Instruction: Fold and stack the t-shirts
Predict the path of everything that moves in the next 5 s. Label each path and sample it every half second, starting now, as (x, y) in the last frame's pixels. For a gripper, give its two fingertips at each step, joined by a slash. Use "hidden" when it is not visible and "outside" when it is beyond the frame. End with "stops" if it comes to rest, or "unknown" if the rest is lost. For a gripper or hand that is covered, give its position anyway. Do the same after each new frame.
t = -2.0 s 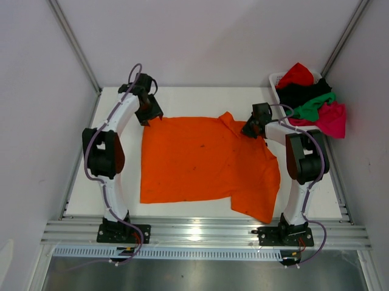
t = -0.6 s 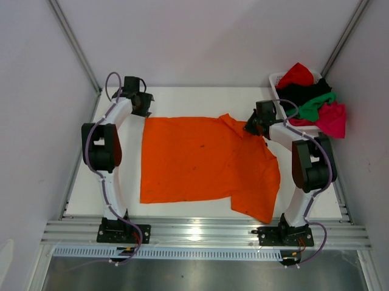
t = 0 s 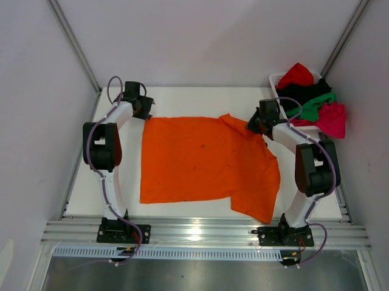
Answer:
robot's left gripper: (151, 115)/(153, 105) (153, 139)/(157, 131) (149, 151)/(155, 142) (156, 150)/(162, 143) (158, 148)/(167, 142) (161, 149)/(170, 143) (159, 154)/(167, 149) (153, 146)/(161, 141) (156, 153)/(165, 148) (163, 166)/(171, 162) (166, 172)/(175, 169)

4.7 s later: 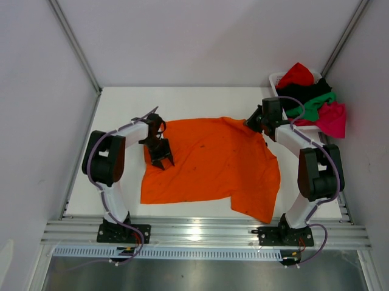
robot's left gripper: (165, 169)/(174, 165) (164, 176)/(173, 173) (164, 159)/(173, 156) (146, 124)/(154, 117) (142, 126)/(146, 117) (147, 130)/(150, 122) (149, 132)/(151, 123) (149, 132)/(150, 123) (147, 134)/(149, 125) (145, 131)/(146, 122) (145, 131)/(147, 123)
robot's right gripper: (245, 123)/(245, 123) (245, 125)/(245, 125) (246, 127)/(246, 127) (246, 128)/(246, 128) (248, 127)/(248, 127) (249, 127)/(249, 127) (252, 126)/(252, 126) (255, 125)/(255, 125) stops

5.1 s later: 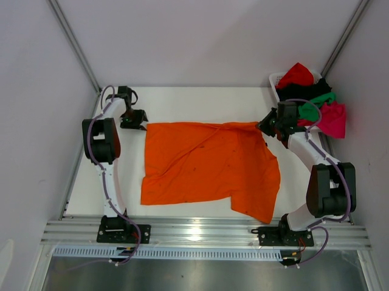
robot's left gripper: (145, 130)/(147, 123) (146, 126)/(146, 126) (146, 126)/(146, 126) (144, 119)/(144, 119) (149, 116)/(151, 111) (154, 118)/(156, 112) (152, 126)/(154, 120) (149, 130)/(151, 125) (148, 128)/(150, 122) (148, 126)/(148, 126) (147, 128)/(147, 128)
robot's right gripper: (257, 125)/(257, 125) (257, 126)/(257, 126) (257, 127)/(257, 127) (253, 128)/(253, 128) stops

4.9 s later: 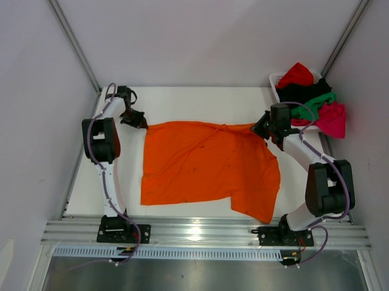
orange t-shirt: (211, 165) (209, 164) (207, 165) (203, 164) (209, 170) (211, 173) (212, 174) (212, 176) stops
robot's left gripper: (147, 129)/(147, 129) (142, 118)/(142, 118) (134, 119)/(134, 119) (127, 117)/(127, 117) (136, 135)/(136, 135) (138, 151)/(138, 151) (131, 163)/(131, 163) (129, 171)/(129, 171) (139, 180)/(139, 180) stops
robot's right gripper: (251, 128)/(251, 128) (248, 131)/(248, 131) (255, 126)/(255, 126) (260, 127)/(260, 127) (255, 127)/(255, 127) (255, 132)/(255, 132) (257, 140)/(257, 140) (258, 151)/(258, 151) (254, 156)/(254, 156) (253, 156)/(253, 156) (262, 159)/(262, 159)

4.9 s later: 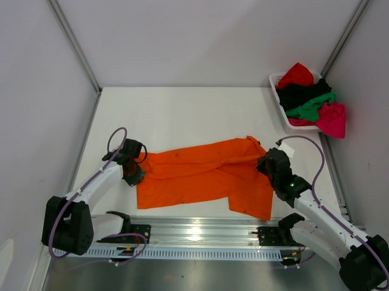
orange t-shirt: (211, 178) (212, 178) (212, 178) (212, 178) (212, 178) (212, 178) (212, 178) (212, 178) (212, 178) (207, 174) (200, 170)
robot's left gripper: (139, 182)/(139, 182) (139, 182)/(139, 182) (139, 184)/(139, 184) (134, 187)/(142, 181) (135, 187)/(144, 181) (137, 183)/(145, 177) (142, 180)/(150, 175) (155, 159)/(163, 154) (157, 143)/(166, 138) (159, 147)/(168, 142) (157, 147)/(166, 143)
robot's right gripper: (260, 159)/(260, 159) (266, 161)/(266, 161) (266, 162)/(266, 162) (262, 159)/(268, 163) (259, 161)/(266, 166) (247, 161)/(254, 165) (224, 147)/(231, 148) (211, 136)/(218, 137) (207, 144)/(214, 145) (199, 158)/(205, 159) (188, 147)/(193, 149)

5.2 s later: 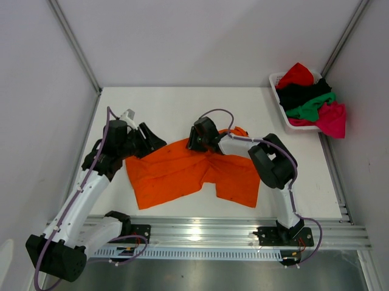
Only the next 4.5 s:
robot's left gripper: (157, 147)/(165, 143) (157, 149)/(166, 144) (160, 157)/(169, 152) (160, 157)/(169, 152) (162, 158)/(171, 154) (163, 158)/(171, 154) (163, 158)/(171, 154) (162, 159)/(170, 155) stops
robot's right gripper: (188, 147)/(194, 148) (190, 149)/(196, 149) (194, 143)/(200, 143) (238, 158)/(245, 164) (248, 180)/(255, 186) (255, 191)/(261, 199) (257, 202)/(262, 210) (251, 200)/(257, 207) (251, 201)/(256, 208) (252, 204)/(252, 205)

